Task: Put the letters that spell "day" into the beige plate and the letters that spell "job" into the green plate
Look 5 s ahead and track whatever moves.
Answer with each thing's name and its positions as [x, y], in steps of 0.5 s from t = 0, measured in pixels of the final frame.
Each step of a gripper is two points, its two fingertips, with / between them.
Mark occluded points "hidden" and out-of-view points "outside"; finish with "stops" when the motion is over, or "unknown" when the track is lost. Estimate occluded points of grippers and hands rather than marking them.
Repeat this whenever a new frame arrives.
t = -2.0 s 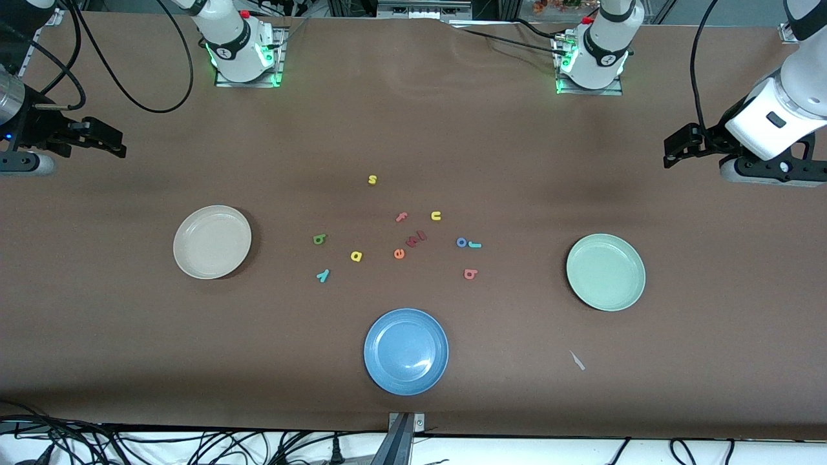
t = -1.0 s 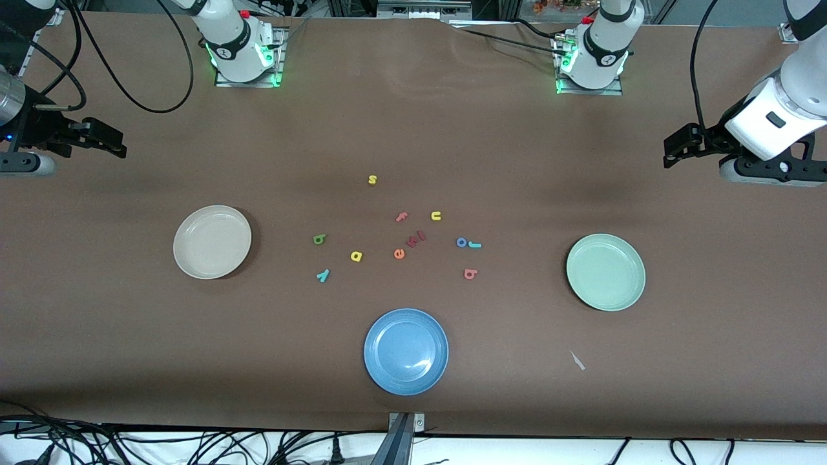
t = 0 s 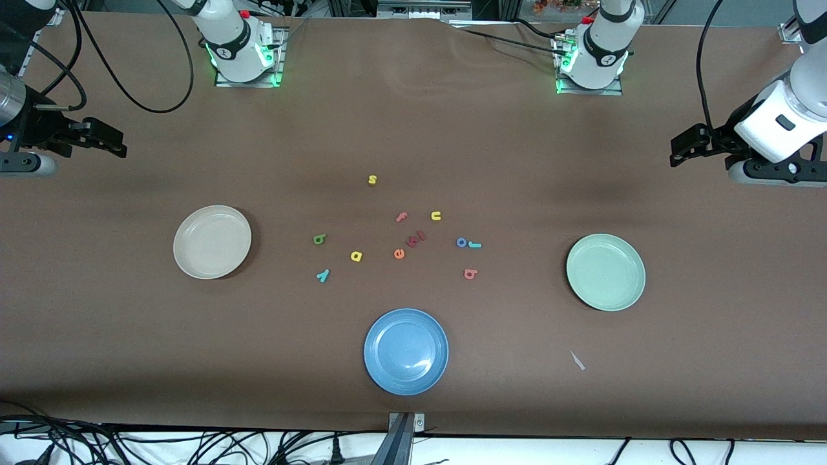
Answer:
robot's left gripper: [672, 162]/[722, 164] [673, 162]/[724, 164] [672, 161]/[722, 164] [671, 161]/[722, 163] [671, 161]/[721, 163] [670, 161]/[721, 163] [669, 160]/[719, 163] [668, 160]/[719, 163] [668, 159]/[718, 162] [665, 159]/[716, 162] [638, 161]/[686, 167]

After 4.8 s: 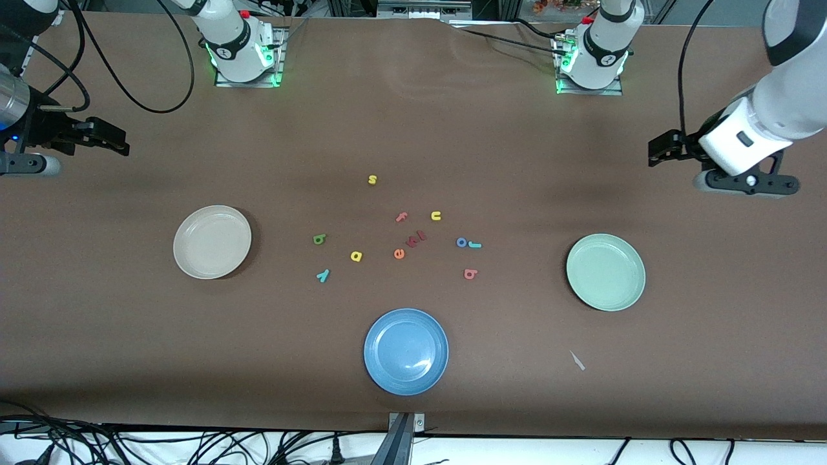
robot's left gripper: [651, 161]/[700, 165] [602, 158]/[649, 168] [550, 192]/[592, 206] [512, 246]/[551, 256] [490, 257]/[527, 255] [487, 264]/[519, 248] [474, 282]/[495, 255] [462, 288]/[479, 259] [467, 285]/[477, 264] [464, 282]/[472, 264] [464, 282]/[468, 274]
robot's right gripper: [77, 151]/[126, 152] [85, 156]/[134, 156] [112, 165]/[159, 163] [146, 179]/[191, 180] [202, 207]/[243, 216] [283, 244]/[316, 257] [306, 257]/[336, 272] [308, 260]/[337, 274] [311, 261]/[334, 273] [320, 268]/[328, 272] [321, 268]/[324, 270]

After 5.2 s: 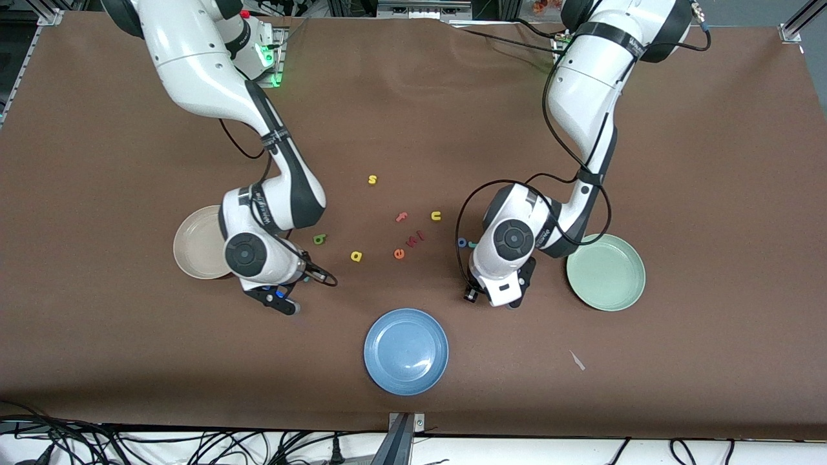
teal letter y: [306, 278] [254, 261] [218, 246] hidden hidden [216, 242] stops
robot's left gripper: [468, 286]/[471, 278] [494, 279]/[500, 272] [554, 266]/[563, 262] [599, 254]/[609, 251] [590, 249]/[599, 246] [588, 252]/[611, 246] [564, 251]/[598, 239] [516, 248]/[544, 226] [465, 255]/[484, 227] [456, 257]/[467, 232] [457, 255]/[467, 232]
robot's right gripper: [311, 268]/[314, 270] [258, 254]/[261, 255] [217, 237]/[221, 238] [213, 236]/[237, 239] [257, 232]/[289, 243] [286, 236]/[316, 249] [304, 237]/[332, 251] [304, 237]/[330, 250] [307, 234]/[330, 247] stops

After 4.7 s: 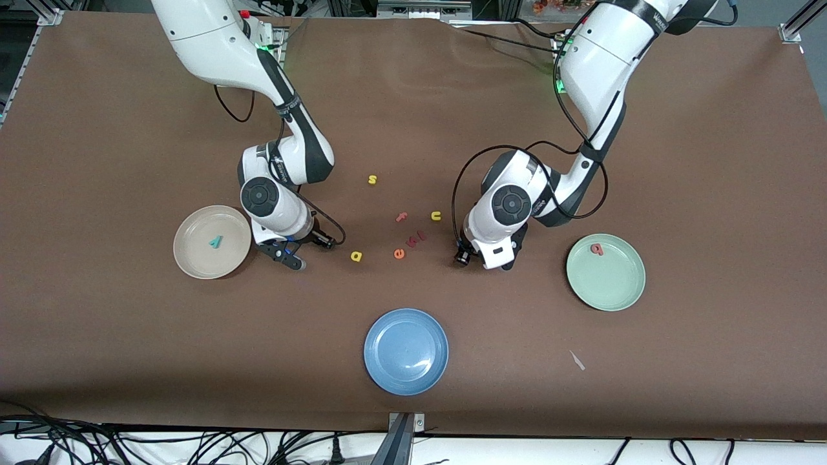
robot's left gripper: [456, 257]/[467, 232] [457, 255]/[467, 232] [457, 255]/[466, 234] [458, 254]/[465, 235] [455, 252]/[463, 234] [456, 247]/[459, 239] [454, 249]/[458, 241] [472, 252]/[477, 244] [512, 259]/[519, 254] [561, 267]/[571, 266] [592, 267]/[601, 270]
robot's right gripper: [311, 236]/[328, 245] [314, 235]/[325, 242] [315, 237]/[324, 241] [274, 236]/[284, 240] [226, 228]/[237, 230] [213, 230]/[241, 231] [239, 234]/[273, 234] [288, 242]/[321, 249] [320, 249]/[351, 262] [335, 247]/[365, 259] [341, 251]/[362, 259]

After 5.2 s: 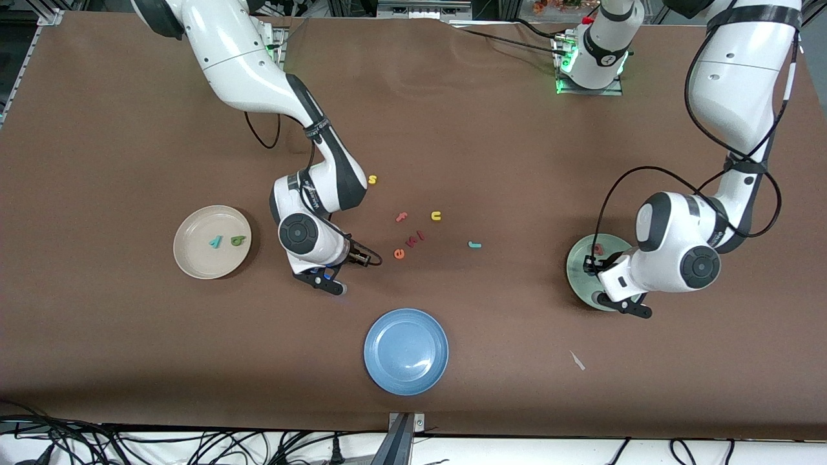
robot's left gripper: [587, 268]/[596, 270] [576, 267]/[590, 271] [570, 263]/[602, 274] [555, 257]/[588, 261] [524, 253]/[557, 246] [490, 245]/[519, 227] [469, 245]/[480, 224] [474, 248]/[479, 232] [472, 254]/[477, 237] [473, 253]/[477, 239] [473, 247]/[474, 245]
robot's right gripper: [342, 252]/[362, 260] [343, 253]/[361, 261] [347, 253]/[362, 260] [350, 255]/[359, 258] [344, 257]/[353, 261] [286, 255]/[297, 256] [231, 227]/[242, 228] [212, 226]/[230, 229] [201, 227]/[237, 232] [203, 220]/[240, 225] [198, 212]/[238, 217]

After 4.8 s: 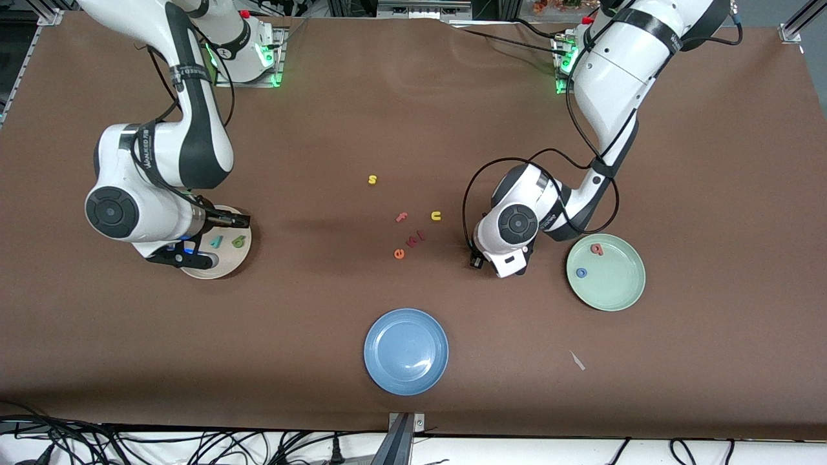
robot's left gripper: [473, 248]/[475, 243] [473, 250]/[474, 247] [494, 250]/[495, 248] [545, 249]/[548, 248] [585, 256]/[588, 255] [603, 264]/[606, 264] [610, 271]/[613, 271] [604, 272]/[617, 271] [600, 254]/[638, 252] [612, 220]/[657, 221] [651, 213]/[700, 224]
robot's right gripper: [203, 214]/[242, 220] [181, 201]/[225, 202] [122, 169]/[170, 168] [86, 163]/[136, 158] [78, 160]/[130, 156] [71, 158]/[123, 157] stops

